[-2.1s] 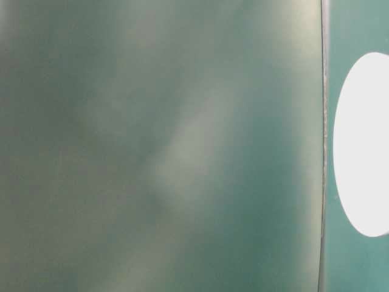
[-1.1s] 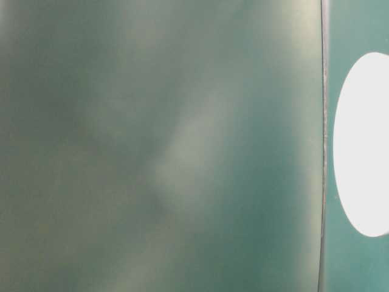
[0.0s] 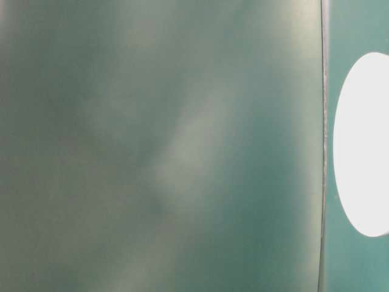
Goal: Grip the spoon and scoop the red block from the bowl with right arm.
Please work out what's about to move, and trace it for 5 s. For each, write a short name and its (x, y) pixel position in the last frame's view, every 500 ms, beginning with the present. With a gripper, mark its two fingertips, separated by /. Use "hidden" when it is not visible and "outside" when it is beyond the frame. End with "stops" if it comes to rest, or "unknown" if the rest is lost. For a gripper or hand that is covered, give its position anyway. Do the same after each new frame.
red plastic spoon: hidden hidden (386, 32) (306, 33) (255, 50) (249, 72) (284, 85) (315, 83) (356, 79) (363, 95) (368, 109)
black robot gripper: outside outside outside outside (227, 9)/(235, 6) (224, 39)/(230, 35) (253, 61)/(259, 55) (285, 67)/(287, 60) (332, 69)/(334, 62) (348, 88)/(350, 81) (358, 103)/(360, 97)

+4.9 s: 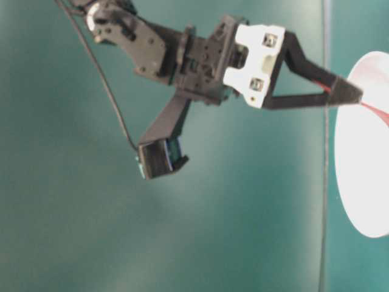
red plastic spoon: (368, 107) (366, 115) (364, 123) (361, 136) (352, 141) (332, 124) (303, 104) (284, 116) (252, 136) (244, 135) (234, 122)
small orange-red block: hidden hidden hidden (381, 191) (370, 189) (343, 168) (304, 144) (283, 158) (249, 180) (243, 177) (231, 164)
black robot gripper: (359, 102)/(362, 95) (354, 108)/(357, 101) (349, 114)/(351, 107) (342, 123)/(344, 117) (329, 123)/(332, 117) (311, 101)/(315, 95) (288, 76)/(294, 71) (271, 87)/(277, 83) (239, 109)/(246, 104) (228, 107)/(234, 103) (218, 93)/(224, 88)

